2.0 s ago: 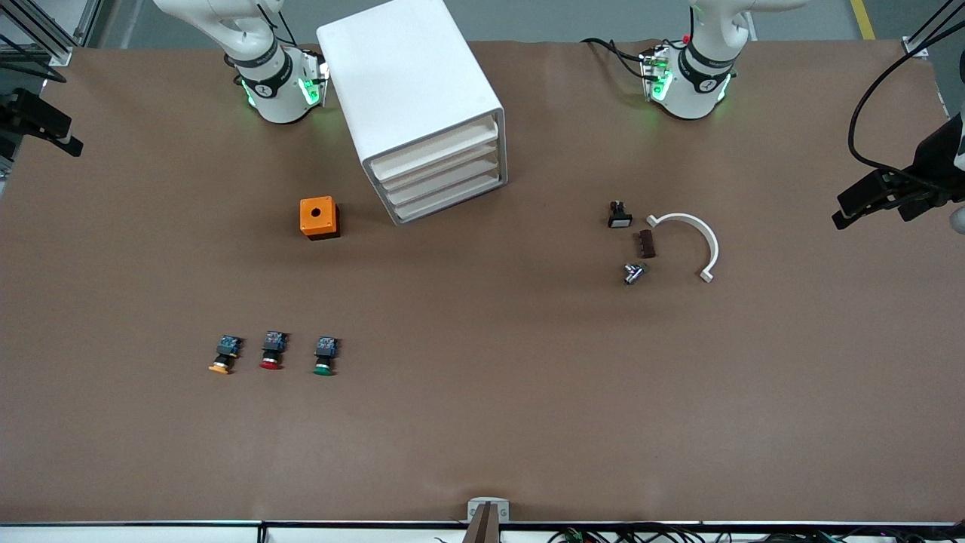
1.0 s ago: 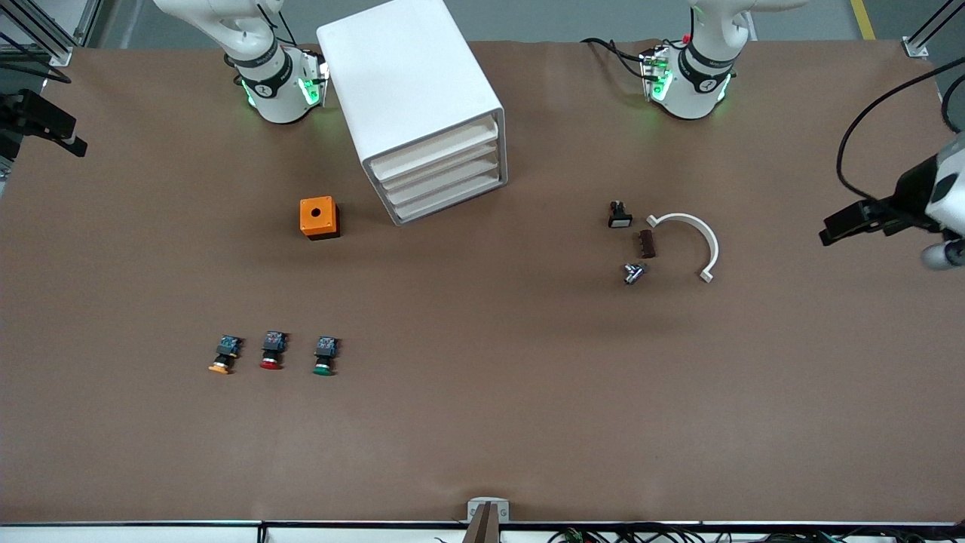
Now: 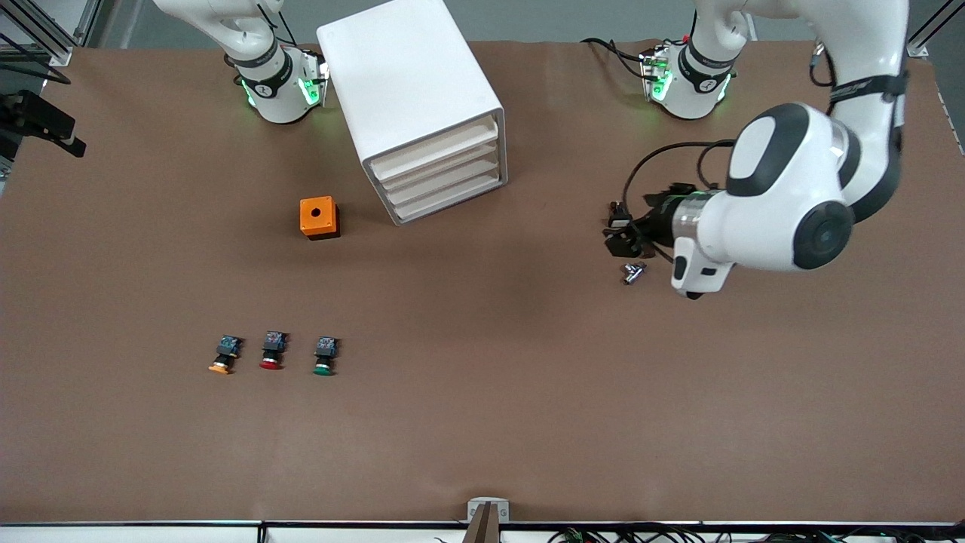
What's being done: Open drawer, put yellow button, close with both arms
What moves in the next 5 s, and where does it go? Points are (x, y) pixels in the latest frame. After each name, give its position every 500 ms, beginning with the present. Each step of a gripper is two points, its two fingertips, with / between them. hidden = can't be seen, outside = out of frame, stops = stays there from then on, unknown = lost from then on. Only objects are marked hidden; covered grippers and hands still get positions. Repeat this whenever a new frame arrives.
white drawer: (413, 98) (413, 98) (413, 98) (413, 98) (413, 98) (413, 98) (413, 98) (414, 99) (434, 142) (443, 161) (443, 161)
robot's left gripper: (607, 234)/(644, 201) (545, 221)/(558, 175) (503, 194)/(505, 155) (486, 178)/(484, 156) (471, 160)/(469, 141) (462, 146)/(460, 131) (455, 131)/(455, 125) (457, 137)/(456, 134) (476, 172)/(475, 168) (489, 191)/(488, 186) (492, 215)/(500, 188)
robot's right gripper: (19, 150)/(83, 149) (17, 149)/(81, 149) (16, 150)/(81, 150) (14, 150)/(79, 151) (12, 150)/(77, 151) outside/(63, 149) (25, 172)/(85, 174) (77, 265)/(128, 270) (155, 317)/(196, 325) (190, 341)/(228, 349) (214, 344)/(240, 350)

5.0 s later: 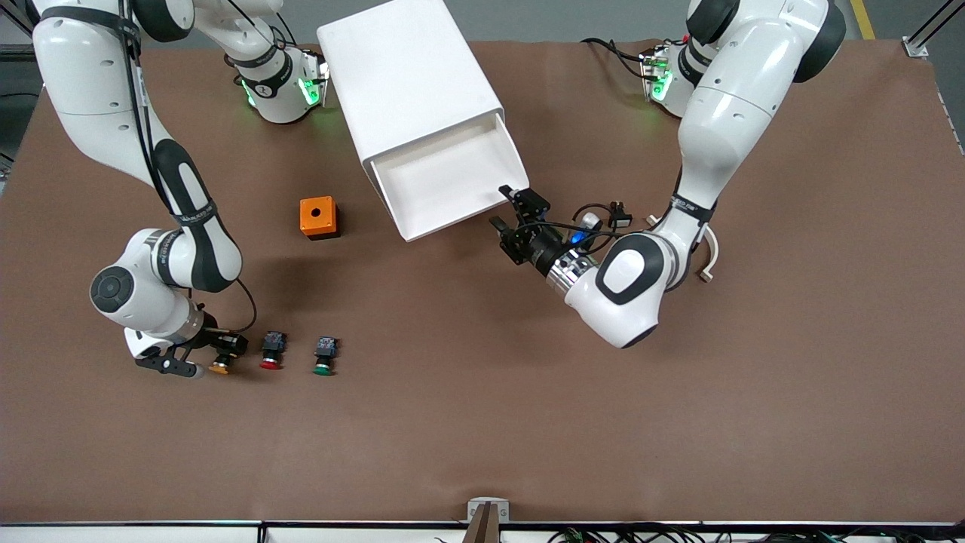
yellow push button: (225, 354) (234, 330) (250, 287) (379, 206) (451, 179) (464, 176) (464, 176) (464, 176) hidden hidden hidden
white drawer: (443, 161) (443, 161) (443, 161) (443, 161) (443, 161) (443, 161) (443, 161) (443, 161) (443, 161) (430, 137) (423, 121)
robot's left gripper: (492, 216)/(501, 188) (516, 250)/(537, 211) (535, 294)/(560, 255) (552, 319)/(582, 284) (546, 320)/(578, 286) (542, 317)/(575, 284) (525, 308)/(562, 281) (482, 278)/(521, 254) (451, 245)/(491, 224) (428, 216)/(468, 198) (415, 195)/(454, 177)
robot's right gripper: (214, 343)/(240, 349) (216, 335)/(233, 338) (246, 271)/(262, 281) (392, 186)/(406, 200) (461, 164)/(472, 178) (462, 161)/(483, 189) (339, 207)/(380, 235) (192, 259)/(241, 270) (89, 268)/(141, 268) (50, 257)/(105, 256) (91, 248)/(146, 248)

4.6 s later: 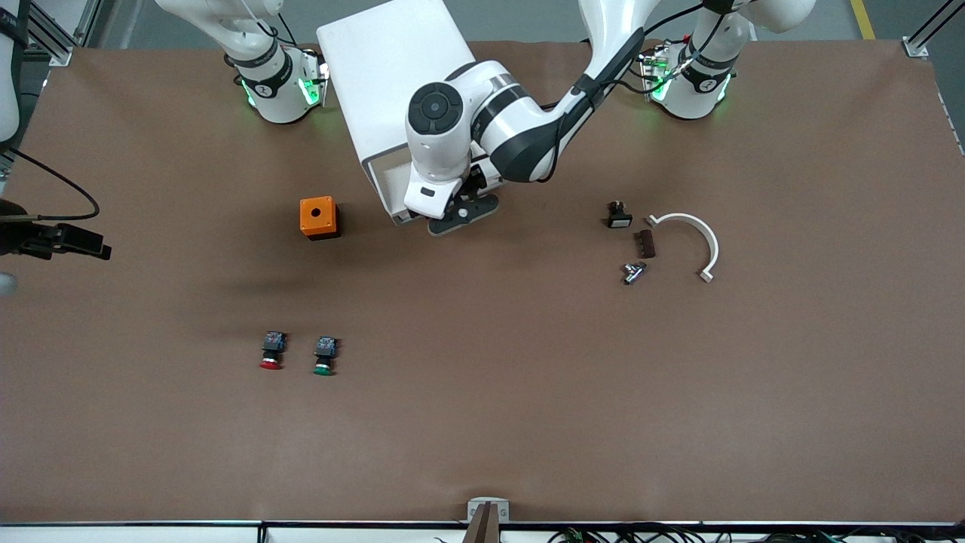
white drawer: (428, 133) (422, 119) (416, 105) stops
robot's left gripper: (426, 213)/(466, 195) (414, 192)/(452, 173) (409, 177)/(445, 156) (412, 179)/(446, 156) (453, 241)/(490, 214) (570, 273)/(613, 244) (703, 260)/(754, 239) (772, 232)/(828, 220) (802, 189)/(856, 184) (818, 179)/(875, 176) (838, 171)/(901, 168)
robot's right gripper: (53, 251)/(108, 252) (93, 249)/(148, 249) (61, 232)/(121, 233) (46, 210)/(105, 213) (31, 182)/(93, 184) (31, 164)/(93, 166) (27, 163)/(89, 165) (28, 164)/(90, 166) (23, 163)/(86, 166) (19, 163)/(82, 166) (9, 168)/(75, 170)

